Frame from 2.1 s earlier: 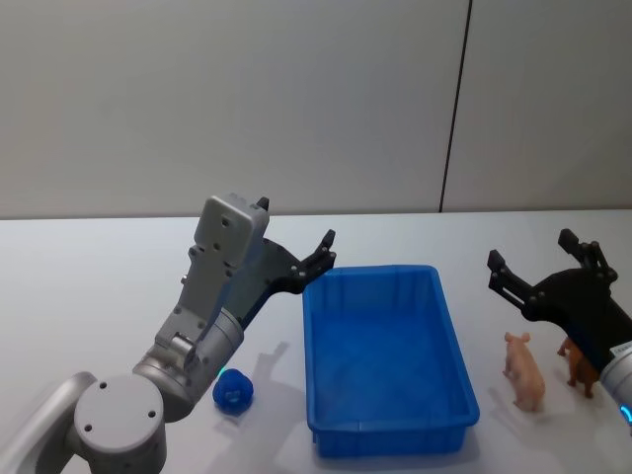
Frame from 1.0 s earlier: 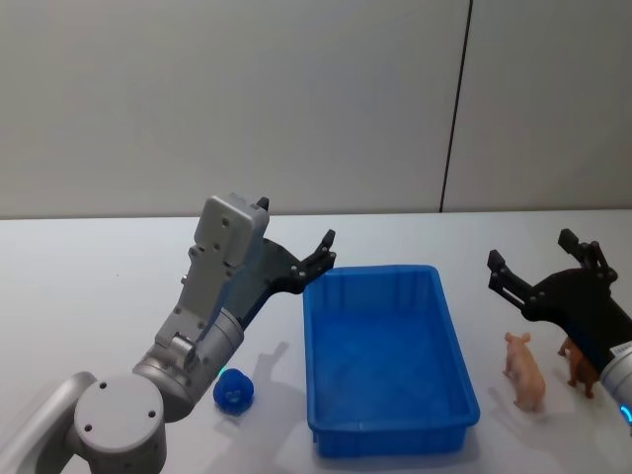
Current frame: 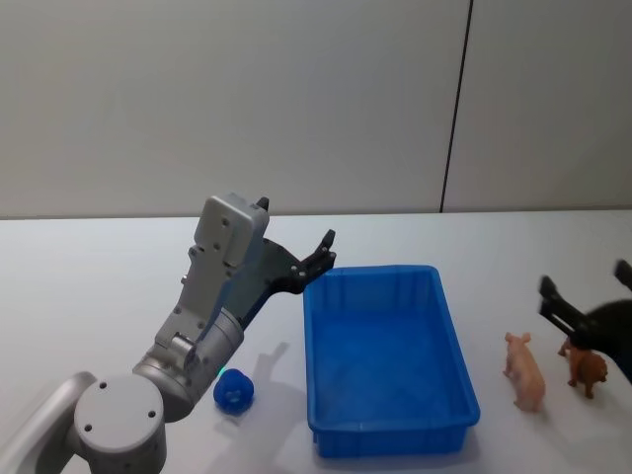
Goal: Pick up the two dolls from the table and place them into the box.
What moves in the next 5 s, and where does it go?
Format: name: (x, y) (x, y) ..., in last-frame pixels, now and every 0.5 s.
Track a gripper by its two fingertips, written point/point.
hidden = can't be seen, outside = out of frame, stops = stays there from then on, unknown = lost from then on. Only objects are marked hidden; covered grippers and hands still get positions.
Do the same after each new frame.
brown toy animal: (584, 360) (584, 360) (584, 360) (584, 360) (584, 360) (584, 360) (584, 360) (586, 345) (583, 315) (560, 255) (501, 240)
robot's right gripper: (541, 283)/(611, 267) (598, 343)/outside (609, 385)/outside (595, 389)/outside (571, 387)/outside (559, 386)/(617, 366) (565, 381)/(600, 369) (571, 378)/(593, 370) (573, 338)/(595, 330) (546, 280)/(569, 270) (488, 264)/(509, 251)

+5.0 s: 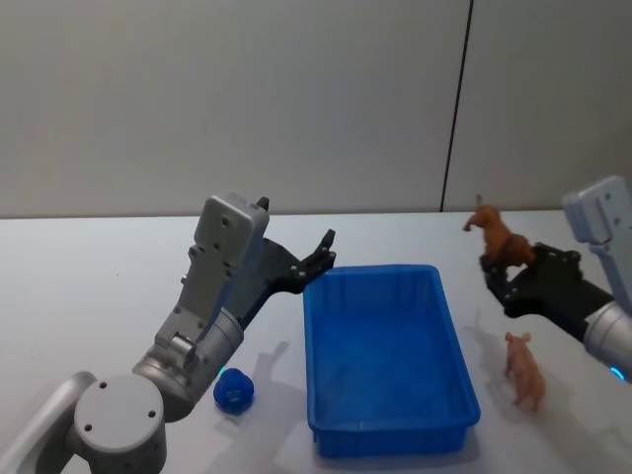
brown toy animal: (501, 240) (432, 271) (361, 398) stops
robot's right gripper: (488, 264)/(509, 251) (423, 295)/(442, 279) (378, 336)/(414, 297) (384, 327)/(427, 282) (435, 293)/(485, 254) (502, 296)/(561, 268) (529, 352)/(590, 332) (538, 387)/(599, 370) (520, 396)/(578, 379) (499, 397)/(555, 380) (498, 392)/(536, 381)

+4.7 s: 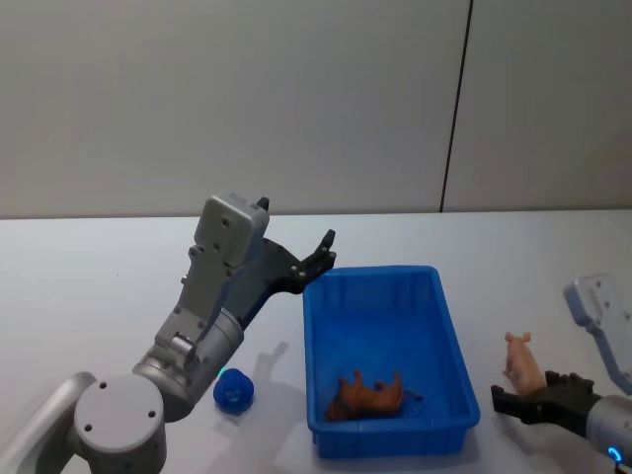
pink toy pig: (524, 371) (520, 369) (510, 331) (499, 294) (488, 256) (447, 310) (407, 363) stops
robot's left gripper: (265, 199)/(328, 231) (265, 199)/(328, 231) (265, 199)/(328, 231) (265, 199)/(328, 231) (265, 199)/(328, 231) (265, 199)/(328, 231) (265, 199)/(328, 231) (265, 199)/(328, 231) (265, 199)/(328, 231) (252, 199)/(315, 231) (233, 248)/(293, 280)
robot's right gripper: (497, 395)/(547, 380) (502, 391)/(530, 382) (511, 364)/(531, 357) (515, 304)/(537, 296) (477, 282)/(497, 272) (434, 320)/(452, 309) (407, 346)/(443, 323) (411, 326)/(458, 297) (466, 278)/(517, 258) (510, 259)/(565, 246) (524, 254)/(579, 243)

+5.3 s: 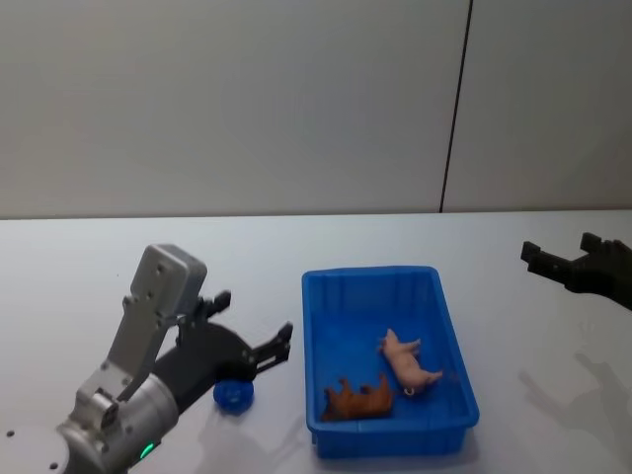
round blue toy: (233, 391) (233, 391) (233, 391) (233, 391) (233, 391) (235, 383) (240, 349) (245, 314) (259, 278) (312, 245) (365, 248)
robot's left gripper: (227, 294)/(286, 326) (217, 356)/(274, 386) (208, 371)/(265, 396) (205, 367)/(260, 391) (207, 367)/(261, 389) (216, 368)/(256, 385) (222, 367)/(249, 379) (219, 326)/(243, 335) (249, 259)/(268, 268) (308, 226)/(321, 234) (366, 231)/(376, 239)

